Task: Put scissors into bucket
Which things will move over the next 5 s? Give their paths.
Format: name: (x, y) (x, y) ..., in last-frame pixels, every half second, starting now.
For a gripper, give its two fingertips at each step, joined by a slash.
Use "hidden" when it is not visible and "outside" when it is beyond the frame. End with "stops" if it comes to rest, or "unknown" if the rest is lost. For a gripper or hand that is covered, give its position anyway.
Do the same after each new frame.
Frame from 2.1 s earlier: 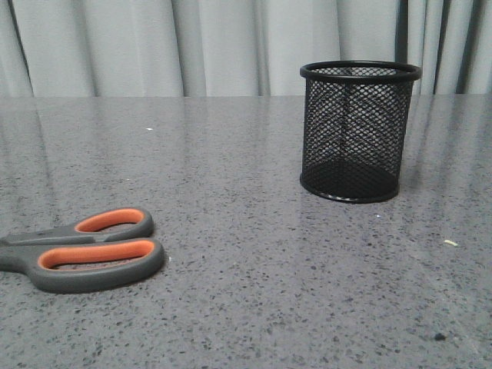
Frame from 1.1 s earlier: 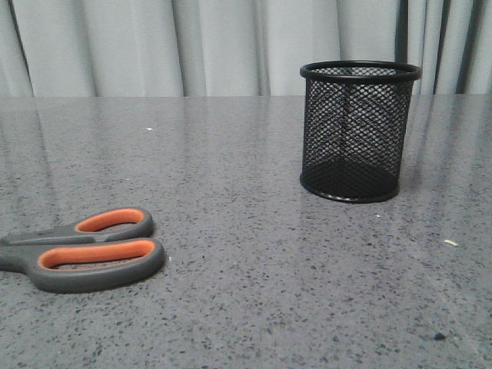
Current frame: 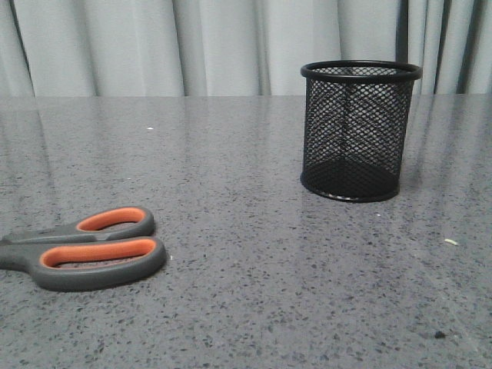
grey and orange scissors: (81, 252) (81, 252) (81, 252) (81, 252) (81, 252) (81, 252) (81, 252) (81, 252) (81, 252) (83, 251) (94, 246)
robot's left gripper: outside outside outside outside outside outside (2, 222)/outside (6, 223)/outside (12, 236)/outside (15, 236)/outside (12, 241)/outside

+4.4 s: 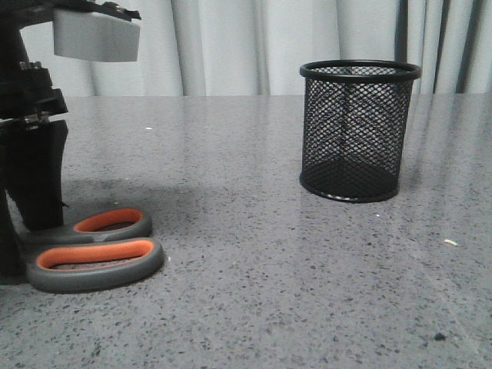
grey and orange scissors: (81, 252) (92, 248) (103, 241) (128, 132) (153, 23) hidden hidden hidden hidden hidden hidden
robot's left gripper: (14, 236)/outside (12, 241)/outside (28, 224)/(8, 238) (98, 97)/(90, 105) (121, 3)/(117, 9) outside outside outside outside outside outside

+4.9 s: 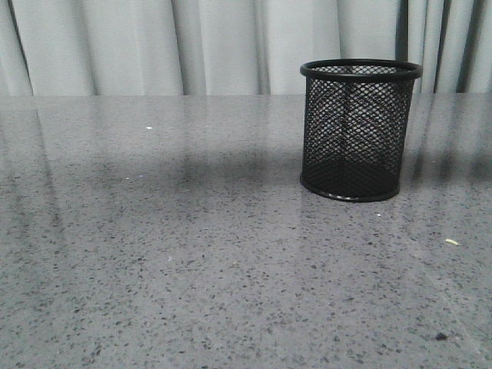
grey and orange scissors: hidden hidden hidden hidden (401, 32) (401, 45) (401, 57) (402, 61) (404, 65) stops

